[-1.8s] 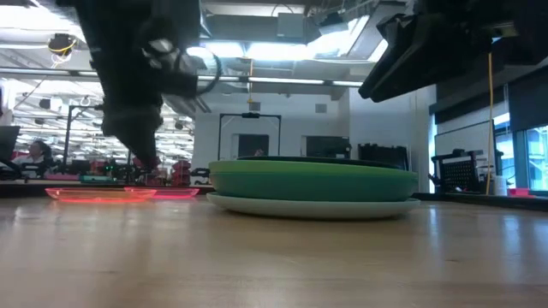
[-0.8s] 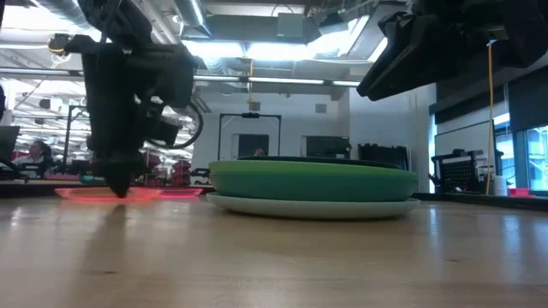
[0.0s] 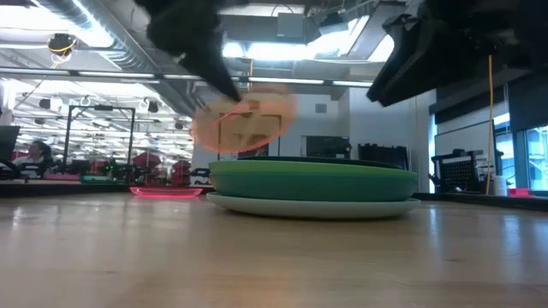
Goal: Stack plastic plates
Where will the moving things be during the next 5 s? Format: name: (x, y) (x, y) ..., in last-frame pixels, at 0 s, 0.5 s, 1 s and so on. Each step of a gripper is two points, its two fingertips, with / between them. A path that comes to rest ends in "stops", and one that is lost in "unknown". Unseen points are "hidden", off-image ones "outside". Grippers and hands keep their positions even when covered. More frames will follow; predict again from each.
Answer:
translucent orange plastic plate: (244, 121) (294, 83) (314, 126) (321, 151) hidden hidden hidden hidden hidden hidden hidden
translucent pink plastic plate: (166, 192) (166, 192) (166, 192) (166, 192) (166, 192) (166, 192) (166, 192) (166, 192) (166, 192) (162, 187) (171, 182)
robot's left gripper: (235, 104)/(235, 104) (284, 60)/(284, 60) (303, 109)/(303, 109) (300, 123)/(300, 125) (264, 91)/(261, 91) (206, 133)/(204, 135) (207, 148)/(207, 149) (172, 186)/(172, 189) (167, 184)/(169, 188) (160, 194)/(161, 198) (170, 192)/(170, 192)
robot's right gripper: (380, 102)/(372, 98) (415, 79)/(405, 74) (421, 59)/(414, 53) (420, 58)/(413, 53) (420, 58)/(413, 52) (420, 58)/(413, 52) (420, 58)/(413, 53) (419, 57)/(412, 52) (414, 53)/(409, 47) (414, 53)/(409, 47) (411, 50)/(407, 43)

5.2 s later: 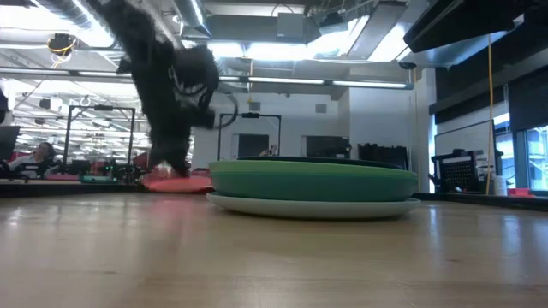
translucent pink plastic plate: (178, 181) (262, 125) (297, 117) hidden hidden hidden hidden hidden hidden hidden hidden
robot's left gripper: (183, 178)/(183, 178) (250, 111)/(250, 111) (283, 78)/(283, 78) (289, 111)/(287, 111) (272, 104)/(268, 104) (238, 88)/(235, 87) (189, 95)/(188, 93) (164, 89)/(164, 89) (162, 76)/(161, 76) (151, 78)/(150, 78) (142, 78)/(142, 77)
robot's right gripper: (411, 50)/(407, 43) (411, 49)/(406, 43) (411, 50)/(407, 44) (412, 51)/(407, 44) (412, 50)/(408, 45) (431, 79)/(428, 75) (441, 96)/(436, 98) (442, 95)/(441, 96) (430, 99)/(430, 99) (423, 102)/(423, 102) (422, 106)/(421, 106)

